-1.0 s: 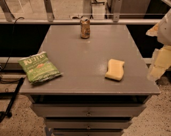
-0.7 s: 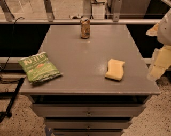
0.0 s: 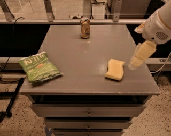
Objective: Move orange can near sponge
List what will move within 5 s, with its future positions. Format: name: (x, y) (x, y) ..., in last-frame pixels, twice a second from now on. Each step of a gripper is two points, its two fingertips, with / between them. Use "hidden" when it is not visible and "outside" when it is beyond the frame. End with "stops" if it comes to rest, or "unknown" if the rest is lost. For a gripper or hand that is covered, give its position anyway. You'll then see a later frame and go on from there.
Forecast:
orange soda can: (85, 28) (85, 28) (85, 28) (85, 28) (85, 28) (85, 28) (85, 28) (85, 28) (85, 27) (91, 28) (98, 34)
robot gripper: (132, 67)/(135, 30) (120, 59)/(130, 26) (113, 52)/(124, 24) (102, 44)/(115, 22) (90, 38)/(101, 23) (82, 33)/(90, 23) (78, 31)/(84, 21) (76, 28)/(81, 21) (76, 26)/(80, 21) (82, 26)/(85, 21) (89, 32)/(93, 26)

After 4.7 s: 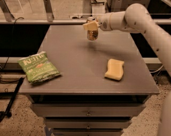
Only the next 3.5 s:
orange soda can: (92, 29) (100, 37) (108, 44) (111, 46) (114, 49) (114, 48) stops
robot gripper: (84, 27)/(87, 21) (92, 34)/(95, 28) (99, 42)/(103, 35) (103, 45)/(107, 38) (107, 47)/(111, 40) (106, 48)/(111, 39) (112, 51)/(123, 38) (122, 56)/(140, 38)

